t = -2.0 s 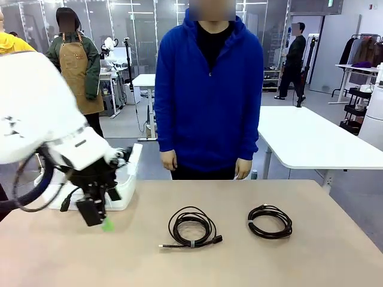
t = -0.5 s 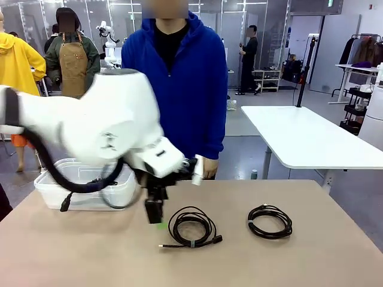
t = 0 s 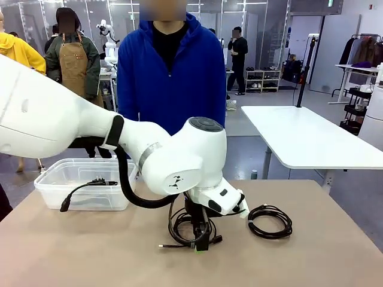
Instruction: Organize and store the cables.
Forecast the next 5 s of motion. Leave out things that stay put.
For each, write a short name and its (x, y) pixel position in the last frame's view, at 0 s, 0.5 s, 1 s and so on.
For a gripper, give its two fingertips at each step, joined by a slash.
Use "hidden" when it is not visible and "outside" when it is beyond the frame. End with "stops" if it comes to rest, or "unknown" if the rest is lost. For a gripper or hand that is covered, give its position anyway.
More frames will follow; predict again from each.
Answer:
black coiled USB extension cable: (191, 229) (191, 229) (191, 229) (191, 229) (192, 230) (192, 230) (187, 186) (185, 184) (138, 172) (91, 160) (67, 155)
robot's left gripper: (201, 251)/(197, 223) (196, 248)/(193, 221) (197, 253)/(195, 227) (196, 249)/(196, 241) (197, 248)/(197, 247) (197, 250)/(197, 246) (186, 202)/(187, 198) (181, 198)/(183, 195) (162, 176)/(163, 173) (72, 163)/(73, 160) (68, 168)/(68, 165)

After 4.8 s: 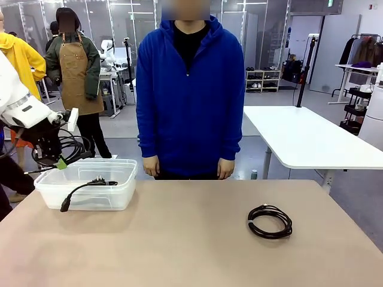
black coiled USB extension cable: (63, 152) (74, 158) (81, 169) (89, 179) (92, 184) stops
robot's left gripper: (63, 168)/(64, 165) (80, 170)/(80, 168) (90, 180)/(88, 170) (90, 177)/(88, 163) (90, 177)/(88, 163) (90, 177)/(88, 163) (90, 177)/(88, 163) (88, 173)/(91, 160) (34, 194)/(46, 178) outside/(19, 194) outside/(18, 193)
robot's right gripper: outside outside outside outside outside outside outside outside (362, 179)/(351, 198) (291, 198)/(274, 215) (295, 196)/(277, 213)

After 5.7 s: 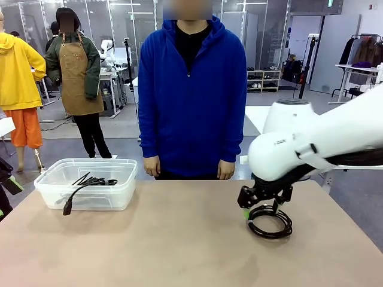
black coiled cable: (270, 222) (270, 222) (270, 222) (270, 222) (270, 222) (272, 209) (275, 197) (248, 191) (201, 196) (183, 224) (181, 228)
robot's right gripper: (274, 213)/(247, 215) (266, 216)/(238, 213) (263, 223)/(237, 219) (256, 224)/(241, 222) (251, 225)/(245, 224) (251, 223)/(247, 223) (255, 200)/(251, 200) (236, 191)/(232, 191) (182, 201)/(178, 201) (169, 227)/(156, 229) (172, 222)/(154, 225)

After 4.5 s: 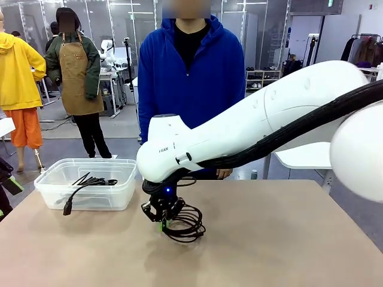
robot's left gripper: outside/(18, 194) outside/(18, 194) outside/(17, 199) (68, 205)/(68, 196) (138, 212)/(116, 206) (166, 214)/(136, 213) (167, 217)/(136, 215) (166, 214)/(136, 220) (169, 228)/(141, 234) (161, 237)/(156, 238) (159, 236)/(159, 236)
robot's right gripper: (169, 227)/(156, 229) (172, 222)/(154, 225) (201, 195)/(178, 201) (279, 175)/(267, 185) (341, 190)/(342, 207) (347, 198)/(354, 221) (358, 194)/(364, 216) stops

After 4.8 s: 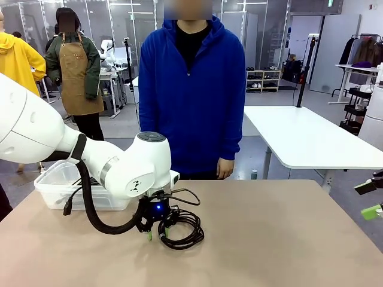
black coiled cable: (181, 230) (180, 230) (170, 215) (157, 196) (141, 171) (122, 140) (98, 148) (92, 159) (92, 172) stops
robot's left gripper: (167, 234)/(150, 238) (161, 236)/(157, 237) (155, 222)/(151, 223) (133, 182)/(130, 182) (134, 185)/(131, 184) (106, 136)/(103, 136) (78, 146)/(75, 146) (78, 174)/(65, 176) (84, 167)/(62, 172) (83, 161)/(57, 166) (82, 163)/(55, 167)

